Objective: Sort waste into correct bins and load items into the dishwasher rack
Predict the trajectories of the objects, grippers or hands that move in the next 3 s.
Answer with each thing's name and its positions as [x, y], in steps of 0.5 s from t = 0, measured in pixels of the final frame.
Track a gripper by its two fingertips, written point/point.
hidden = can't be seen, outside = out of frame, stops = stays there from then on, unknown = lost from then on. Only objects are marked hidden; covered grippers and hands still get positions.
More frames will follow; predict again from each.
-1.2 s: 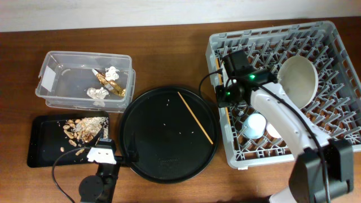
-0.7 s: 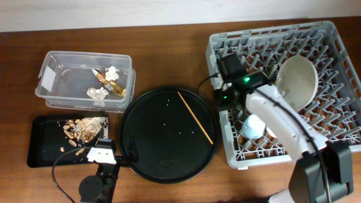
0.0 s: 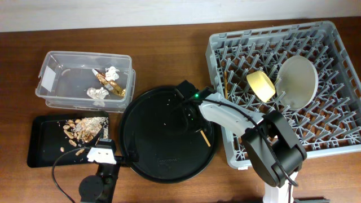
wooden chopstick: [195, 118] [224, 76] [228, 92] [229, 95] stops
robot's right gripper: [199, 126]/[199, 126] [227, 85]/[227, 85] [217, 96]/[239, 92] [231, 113]/[263, 100] [278, 104]/[318, 101] [256, 117]/[288, 112] [246, 123]/[274, 117]

